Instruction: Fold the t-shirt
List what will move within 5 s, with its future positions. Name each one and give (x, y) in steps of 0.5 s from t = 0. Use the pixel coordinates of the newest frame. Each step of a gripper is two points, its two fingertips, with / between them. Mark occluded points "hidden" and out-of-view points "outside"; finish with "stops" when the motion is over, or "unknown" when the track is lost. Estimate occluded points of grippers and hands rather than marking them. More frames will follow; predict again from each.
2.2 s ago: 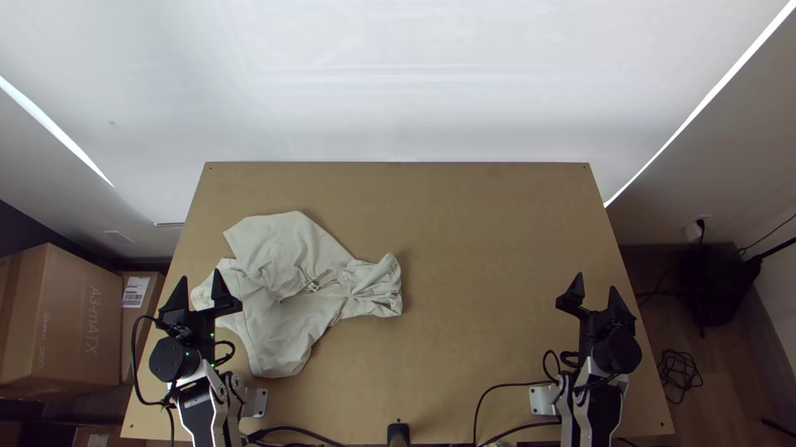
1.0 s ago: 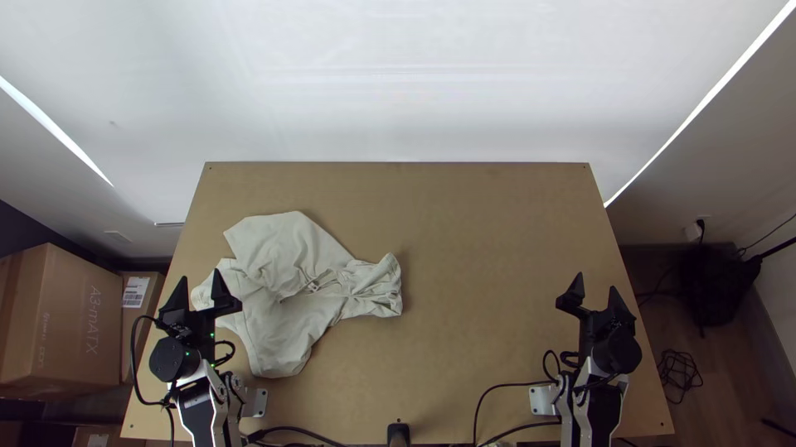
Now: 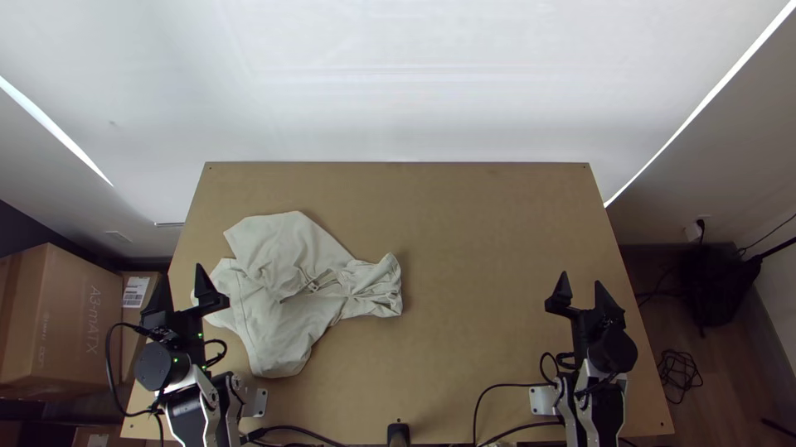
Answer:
light grey t-shirt: (290, 289) (290, 289) (290, 289) (290, 289) (290, 289) (290, 289) (300, 284) (333, 269) (362, 256) (368, 253) (368, 253)
robot's left gripper: (170, 273)/(210, 262) (151, 255)/(194, 243) (119, 255)/(163, 234) (128, 267)/(171, 246) (130, 270)/(172, 248) (133, 273)/(175, 251) (183, 262)/(225, 256) (244, 299)/(276, 318) (254, 310)/(285, 324) (281, 321)/(310, 333) (285, 322)/(314, 333)
robot's right gripper: (562, 270)/(598, 280) (542, 247)/(581, 249) (435, 241)/(469, 230) (375, 268)/(406, 252) (345, 303)/(367, 272) (331, 301)/(352, 273) (375, 230)/(403, 215) (423, 192)/(454, 185) (459, 174)/(490, 173) stops

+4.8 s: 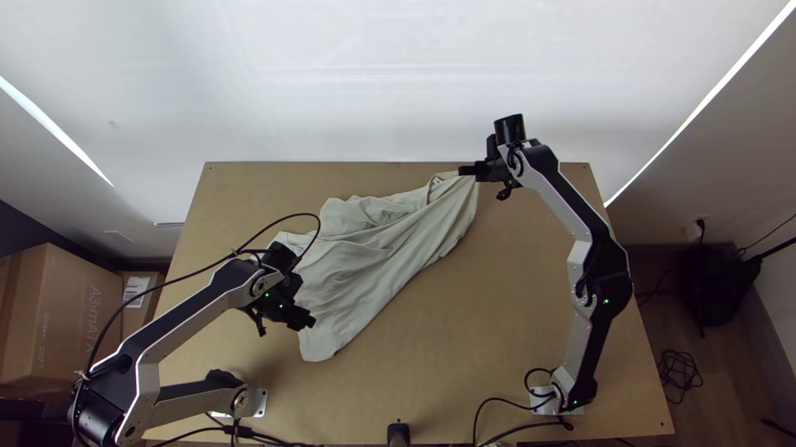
light grey t-shirt: (368, 253) (368, 252) (369, 250) (366, 246) (362, 243) (360, 245) (358, 246) (358, 247) (358, 247) (358, 247) (357, 234)
robot's left gripper: (284, 322)/(313, 334) (286, 324)/(315, 335) (282, 312)/(312, 322) (255, 283)/(288, 287) (236, 282)/(272, 283) (227, 275)/(263, 275) (224, 270)/(260, 268) (240, 274)/(274, 272) (260, 303)/(292, 306) (262, 293)/(293, 295) (264, 295)/(295, 298)
robot's right gripper: (461, 171)/(492, 170) (461, 169)/(493, 168) (464, 172)/(496, 171) (479, 196)/(507, 199) (450, 210)/(476, 209) (449, 211)/(475, 212) (446, 218)/(472, 222) (459, 196)/(487, 202) (454, 196)/(482, 201) stops

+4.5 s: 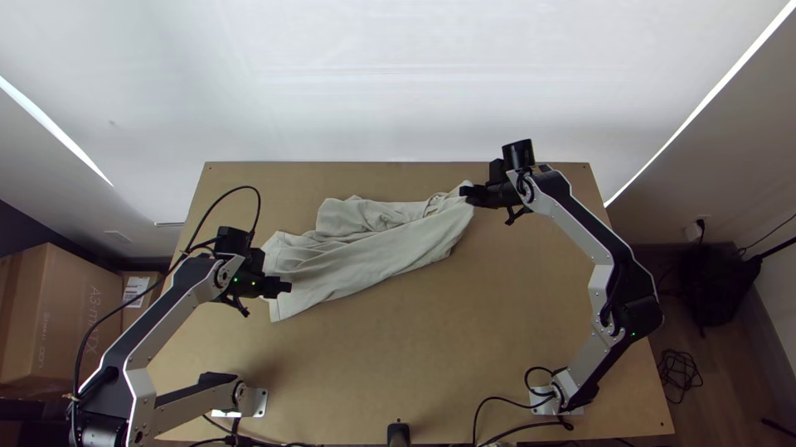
light grey t-shirt: (358, 247) (357, 233) (355, 220) (353, 206) (374, 144) (411, 261) (414, 308) (408, 278) (409, 264) (408, 257) (408, 257)
robot's left gripper: (262, 292)/(293, 294) (264, 295)/(295, 298) (244, 273)/(278, 273) (196, 217)/(234, 209) (112, 149)/(158, 138) (48, 222)/(105, 221) (195, 280)/(232, 278) (237, 257)/(269, 253) (263, 234)/(292, 229) (273, 218)/(301, 211) (264, 237)/(295, 233)
robot's right gripper: (451, 195)/(479, 200) (450, 194)/(478, 198) (452, 193)/(481, 197) (486, 158)/(519, 160) (574, 68)/(620, 72) (733, 193)/(792, 187) (566, 248)/(605, 246) (516, 223)/(550, 225) (504, 195)/(535, 201) (505, 170)/(533, 180) (529, 198)/(559, 211)

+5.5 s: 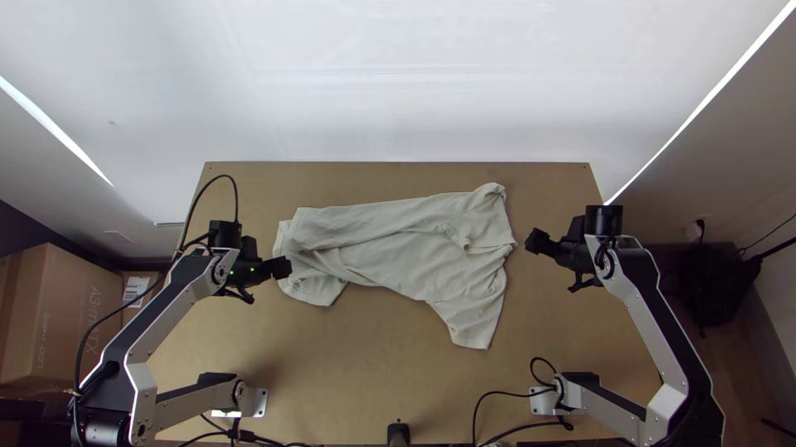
light grey t-shirt: (408, 257) (408, 257) (408, 257) (408, 257) (407, 256) (406, 255) (401, 249) (385, 234) (385, 199) (384, 158) (407, 247)
robot's left gripper: (268, 280)/(298, 273) (268, 292)/(297, 283) (274, 294)/(303, 285) (272, 286)/(299, 276) (264, 283)/(292, 271) (262, 282)/(290, 270) (251, 267)/(280, 255) (228, 230)/(260, 221) (200, 170)/(236, 163) (152, 122)/(195, 115) (14, 170)/(65, 173)
robot's right gripper: (523, 239)/(553, 252) (521, 241)/(551, 254) (522, 241)/(552, 255) (515, 261)/(545, 275) (496, 274)/(525, 287) (491, 271)/(518, 284) (497, 252)/(524, 265) (522, 227)/(550, 241) (546, 142)/(578, 155) (611, 73)/(649, 88) (785, 163)/outside

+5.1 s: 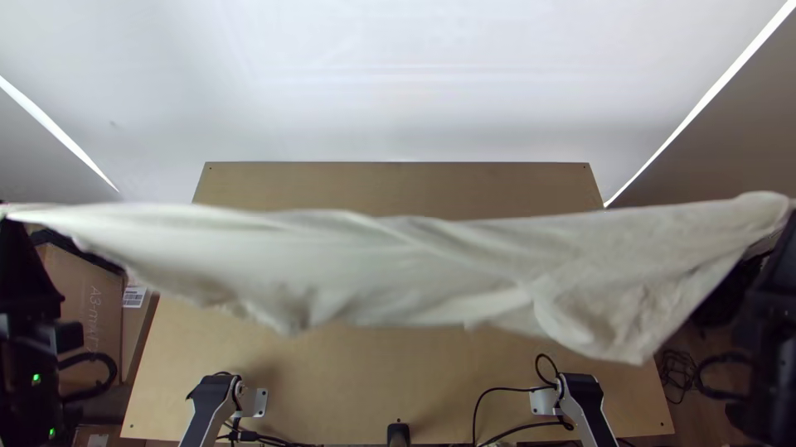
light grey t-shirt: (413, 271) (396, 330) (399, 337) (406, 328) (406, 305) (406, 281) (407, 269) (408, 275) (407, 281) stops
robot's left gripper: (4, 193)/(55, 198) (142, 243)/(183, 243) (227, 273)/(259, 269) (253, 265)/(283, 258) (259, 230)/(288, 222) (264, 203)/(291, 192) (264, 210)/(292, 198) (263, 237)/(291, 225) (271, 255)/(299, 245) (267, 274)/(296, 266) (255, 276)/(287, 270)
robot's right gripper: (791, 193)/outside (619, 227)/(658, 228) (540, 244)/(573, 248) (511, 225)/(541, 234) (505, 196)/(533, 207) (501, 168)/(528, 179) (500, 177)/(529, 190) (508, 192)/(537, 205) (503, 221)/(533, 233) (517, 228)/(549, 240) (519, 293)/(553, 305)

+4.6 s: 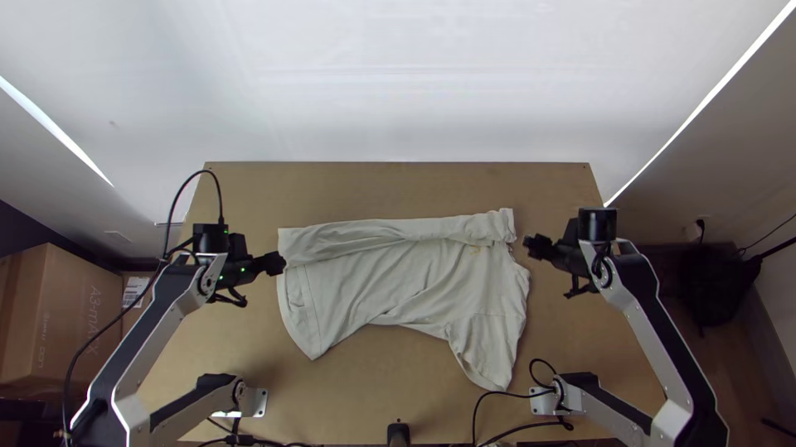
light grey t-shirt: (407, 282) (407, 282) (407, 282) (407, 282) (407, 281) (407, 281) (408, 280) (410, 277) (411, 273) (408, 265) (404, 256)
robot's left gripper: (261, 272)/(291, 265) (255, 277)/(287, 271) (255, 275)/(286, 270) (261, 318)/(293, 322) (283, 344)/(311, 361) (299, 345)/(326, 366) (298, 347)/(325, 367) (277, 319)/(308, 329) (261, 294)/(293, 296) (255, 275)/(288, 276) (259, 245)/(292, 246)
robot's right gripper: (521, 240)/(553, 253) (515, 301)/(548, 313) (506, 315)/(539, 324) (504, 318)/(538, 328) (504, 317)/(538, 326) (520, 315)/(520, 315) (505, 309)/(538, 320) (518, 299)/(550, 311) (534, 292)/(534, 292) (518, 267)/(548, 273) (510, 234)/(539, 239)

